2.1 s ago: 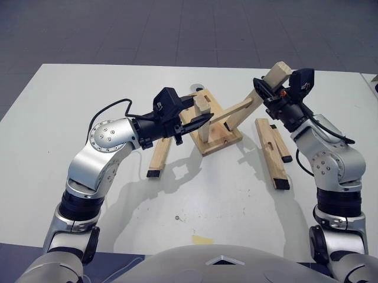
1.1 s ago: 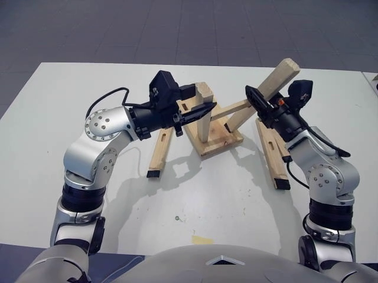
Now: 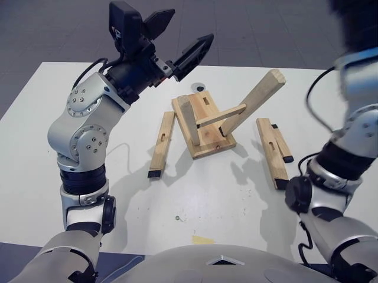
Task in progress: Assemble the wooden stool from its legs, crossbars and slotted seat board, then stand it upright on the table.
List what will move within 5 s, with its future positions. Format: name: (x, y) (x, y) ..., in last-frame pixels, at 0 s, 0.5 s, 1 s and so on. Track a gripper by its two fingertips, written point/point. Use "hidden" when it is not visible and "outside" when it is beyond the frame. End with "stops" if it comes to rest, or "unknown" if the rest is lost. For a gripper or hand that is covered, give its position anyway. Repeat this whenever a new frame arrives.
slotted wooden seat board: (204, 123) (204, 123) (204, 123) (204, 123) (203, 123) (202, 123) (203, 123) (203, 123) (209, 120) (215, 118) (224, 118)
wooden leg: (190, 120) (190, 120) (192, 120) (195, 120) (192, 120) (188, 120) (188, 120) (191, 121) (207, 116) (227, 113) (258, 109)
wooden leg: (253, 103) (253, 103) (254, 102) (254, 102) (252, 102) (248, 103) (248, 105) (250, 104) (258, 96) (266, 88) (271, 79)
short wooden crossbar: (221, 116) (221, 116) (222, 116) (223, 116) (221, 116) (217, 118) (217, 118) (219, 119) (232, 112) (246, 104) (264, 92)
left gripper: (175, 10)/(213, 35) (170, 17)/(207, 39) (158, 17)/(196, 33) (167, 22)/(205, 42) (176, 34)/(212, 60) (171, 28)/(209, 50) (168, 16)/(210, 36) (172, 44)/(206, 68) (130, 25)/(166, 32) (101, 12)/(139, 6) (121, 22)/(158, 21)
right gripper: outside (248, 29)/(274, 32) (206, 69)/(224, 77) (209, 65)/(222, 72) outside (252, 6)/(264, 13) outside (252, 25)/(275, 36) (246, 58)/(270, 63) (245, 67)/(275, 68) (256, 12)/(300, 13)

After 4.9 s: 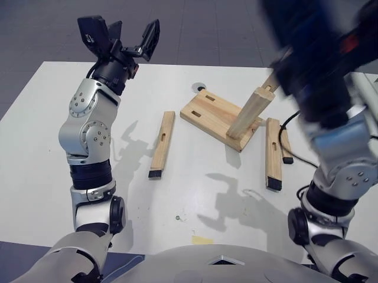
slotted wooden seat board: (222, 119) (233, 112) (233, 112) (224, 117) (186, 142) (175, 155) (176, 155) (177, 154) (181, 153) (191, 149) (191, 149)
wooden leg: (251, 113) (286, 94) (288, 93) (275, 89) (206, 82) (170, 89) (170, 88) (172, 88) (182, 86) (206, 84) (205, 84)
wooden leg: (272, 84) (270, 62) (270, 62) (248, 66) (153, 88) (120, 115) (120, 114) (122, 113) (131, 107) (151, 95) (150, 95)
short wooden crossbar: (263, 96) (271, 80) (272, 80) (255, 81) (180, 91) (148, 108) (148, 108) (150, 107) (159, 103) (180, 96) (179, 96)
wooden leg: (162, 144) (162, 144) (162, 144) (161, 145) (152, 147) (136, 153) stops
left gripper: (121, 21)/(158, 19) (122, 27)/(158, 25) (127, 30)/(164, 30) (131, 31)/(168, 33) (129, 27)/(167, 31) (128, 31)/(167, 35) outside (66, 110)/(112, 105) (91, 123)/(136, 121) (109, 105)/(151, 111) (36, 77)/(87, 76)
right gripper: (260, 0)/(307, 0) (242, 58)/(273, 63) (226, 86)/(254, 82) (211, 119)/(235, 105) (207, 166)/(219, 138) (211, 150)/(229, 127) (213, 107)/(239, 92) (224, 106)/(251, 95) (237, 105)/(267, 96) (257, 95)/(292, 90) (282, 133)/(321, 134)

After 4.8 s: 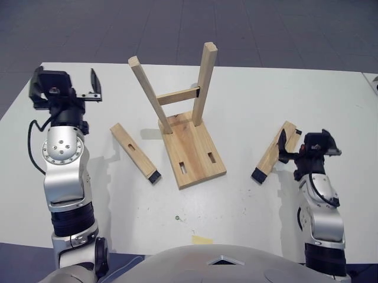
wooden leg: (274, 152) (273, 152) (259, 149) (255, 148) stops
short wooden crossbar: (291, 147) (291, 147) (292, 147) (292, 147) (294, 147) (299, 123) (265, 35) (222, 41) (196, 60) (196, 59) (128, 39)
left gripper: (41, 66)/(92, 68) (29, 93)/(78, 87) (40, 100)/(86, 93) (47, 100)/(92, 93) (47, 97)/(92, 92) (24, 97)/(68, 81) (110, 19)/(140, 16) (153, 12)/(173, 6) (167, 17)/(182, 10) (163, 9)/(180, 10) (161, 4)/(178, 9)
right gripper: (283, 129)/(323, 129) (279, 140)/(318, 141) (271, 133)/(311, 134) (276, 144)/(307, 145) (285, 151)/(301, 152) (292, 130)/(305, 130) (261, 55)/(279, 47) (225, 66)/(241, 53) (204, 87)/(217, 72) (202, 87)/(217, 71) (212, 87)/(234, 68)

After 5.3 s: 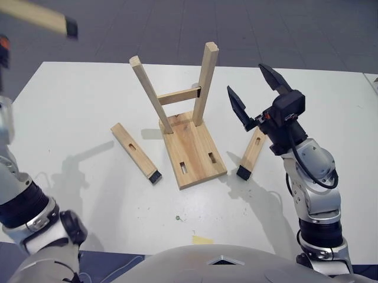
wooden leg: (136, 153) (136, 153) (136, 154) (136, 154) (147, 151) (149, 150) (148, 150) (147, 150) (146, 149) stops
short wooden crossbar: (27, 12) (109, 116) (104, 122) (99, 129) (108, 113) (123, 123) (134, 133) (137, 131) stops
left gripper: outside (92, 90)/(99, 93) (89, 97)/(96, 101) (86, 105)/(93, 108) (91, 88)/(99, 92) (103, 101)/(111, 104) (114, 113)/(122, 115) (123, 112)/(130, 114) (124, 104)/(134, 105) (113, 84)/(130, 85) (103, 64)/(127, 64)
right gripper: (228, 86)/(259, 64) (227, 96)/(271, 74) (225, 98)/(268, 78) (223, 101)/(265, 81) (223, 100)/(265, 80) (223, 101)/(265, 81) (223, 102)/(265, 81) (222, 101)/(264, 80) (222, 100)/(264, 79) (222, 98)/(264, 77) (221, 97)/(264, 75)

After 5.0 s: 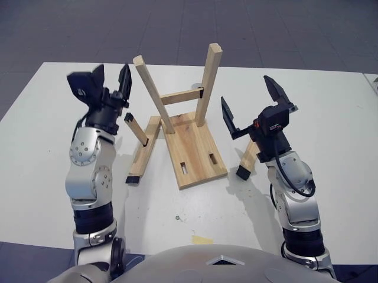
slotted wooden seat board: (193, 149) (193, 149) (193, 150) (193, 150) (194, 150) (197, 152) stops
wooden leg: (208, 85) (208, 85) (208, 85) (208, 85) (210, 85) (214, 87) (218, 88) stops
wooden leg: (154, 94) (154, 94) (154, 95) (154, 94) (156, 95) (159, 95) stops
short wooden crossbar: (182, 96) (182, 96) (182, 97) (182, 96) (183, 96) (187, 98) (191, 99) (191, 99) (191, 99) (191, 99) hidden
wooden leg: (144, 150) (144, 150) (144, 150) (144, 150) (144, 149) (143, 146) (138, 123) (114, 21) (232, 28) (250, 46) (251, 76)
short wooden crossbar: (136, 130) (137, 130) (137, 130) (136, 130) (137, 129) (136, 127) (135, 126) hidden (214, 4) (218, 29) (221, 63)
left gripper: (103, 64)/(127, 64) (108, 60)/(146, 60) (123, 70)/(157, 72) (103, 48)/(143, 52) (125, 131)/(158, 148) (125, 139)/(149, 152) (123, 125)/(141, 133) (112, 21)/(136, 22) (199, 37)/(216, 62) (206, 58)/(219, 84) (206, 73)/(216, 98)
right gripper: (221, 97)/(264, 75) (220, 96)/(263, 76) (219, 97)/(262, 77) (218, 98)/(260, 78) (220, 103)/(261, 84) (219, 104)/(261, 85) (225, 89)/(264, 74) (259, 15)/(287, 17) (284, 0)/(302, 0) (272, 5)/(279, 6) (259, 34)/(266, 41)

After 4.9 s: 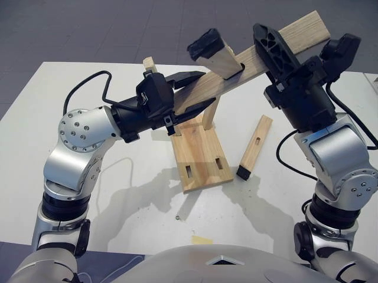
slotted wooden seat board: (199, 153) (199, 153) (200, 153) (202, 152) (207, 151) (205, 137) (206, 125) (206, 121) stops
wooden leg: (218, 88) (218, 88) (218, 88) (216, 87) (217, 85) (219, 74) (221, 64) (222, 61) stops
wooden leg: (162, 96) (162, 96) (162, 96) (163, 99) (167, 100) (170, 85) (174, 72) stops
short wooden crossbar: hidden hidden (191, 99) (190, 100) (193, 99) (195, 86) (198, 74) stops
wooden leg: (248, 68) (264, 106) (273, 148) (277, 141) (270, 128) (257, 118) (252, 107) (252, 103) stops
wooden leg: (255, 148) (255, 148) (255, 148) (259, 147) (261, 147) (260, 146) (260, 147) (261, 146) (260, 146) (262, 145) (265, 141)
short wooden crossbar: (216, 54) (239, 98) (256, 142) (250, 143) (238, 144) (222, 133) (218, 119) (220, 115) stops
left gripper: (206, 73)/(216, 98) outside (80, 0)/(127, 0) (92, 0)/(141, 0) (109, 0)/(159, 0) (129, 0)/(177, 10) (141, 2)/(186, 19) (147, 10)/(190, 29) (148, 19)/(191, 38) (144, 24)/(186, 41) (141, 25)/(182, 41)
right gripper: (256, 24)/(263, 31) (272, 76)/(278, 82) (282, 126)/(286, 131) (280, 120)/(286, 124) (262, 111)/(271, 109) (247, 101)/(257, 99) (242, 96)/(253, 94) (278, 86)/(296, 89) (263, 139)/(293, 140) (260, 158)/(281, 157) (261, 157)/(279, 156)

